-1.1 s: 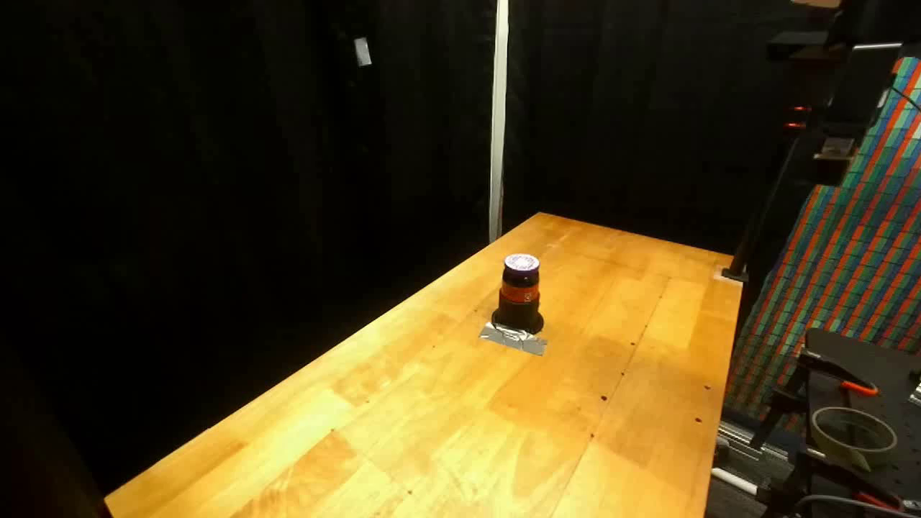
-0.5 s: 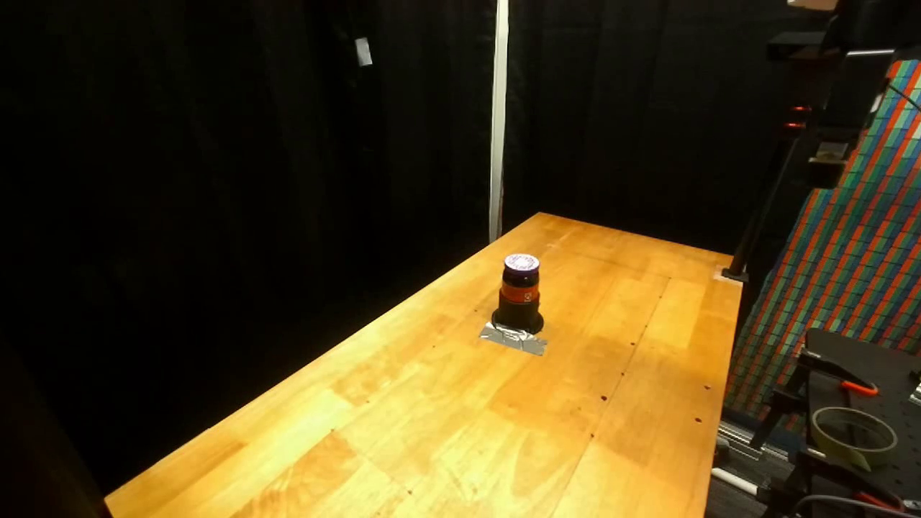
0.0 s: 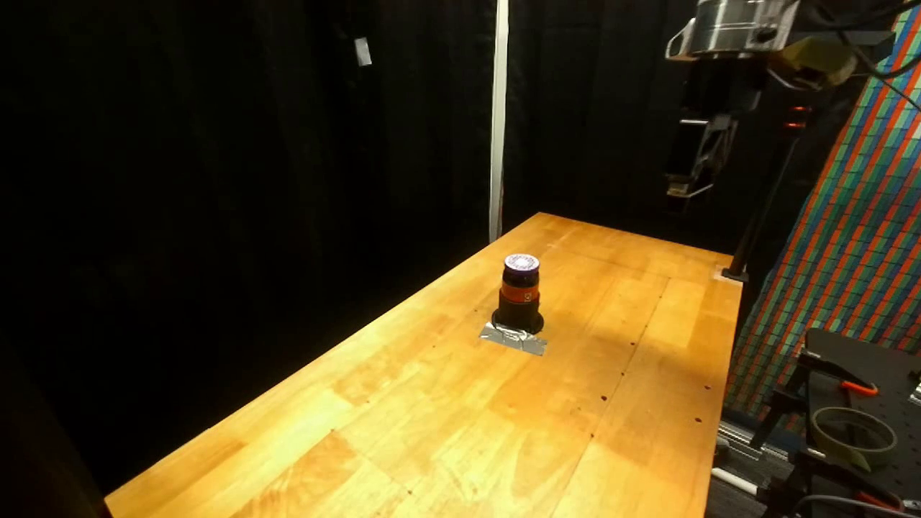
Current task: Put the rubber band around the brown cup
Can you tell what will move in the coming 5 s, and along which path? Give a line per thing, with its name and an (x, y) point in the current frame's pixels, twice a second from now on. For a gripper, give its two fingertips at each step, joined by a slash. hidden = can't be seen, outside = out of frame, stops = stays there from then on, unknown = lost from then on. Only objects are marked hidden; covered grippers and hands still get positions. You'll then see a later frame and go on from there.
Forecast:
thin rubber band: (689, 191) (582, 210) (522, 230) (508, 244) (509, 254) (518, 263) (527, 273) (532, 278) (530, 279) (537, 278) (542, 264)
gripper: (696, 200)/(675, 211) (591, 212)/(569, 227) (535, 233)/(513, 247) (518, 245)/(495, 259) (519, 255)/(498, 273) (525, 262)/(505, 282) (550, 270)/(533, 291) (565, 278)/(552, 301) (552, 285)/(544, 297) (569, 294)/(567, 296) (580, 247)/(579, 249)

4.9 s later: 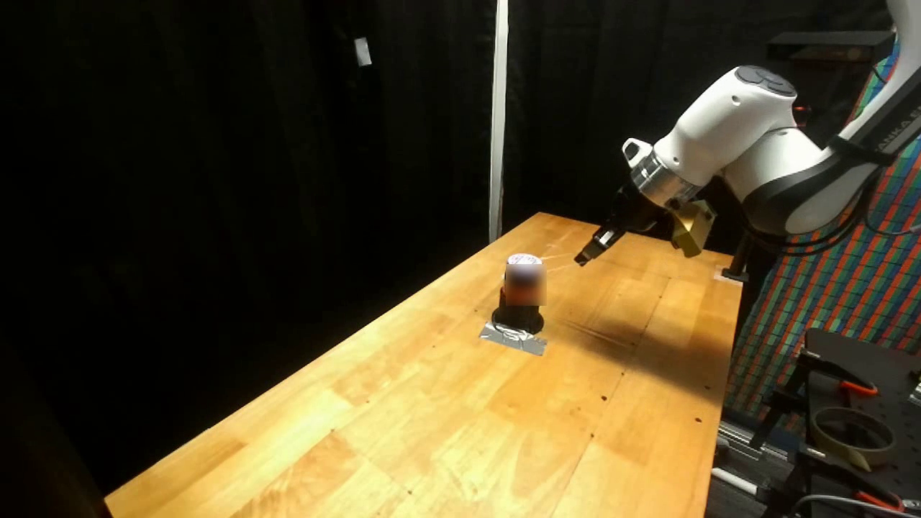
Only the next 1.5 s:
gripper: (580, 261)/(578, 264) (577, 232)/(575, 234) (596, 277)/(594, 279) (588, 287)/(586, 289)

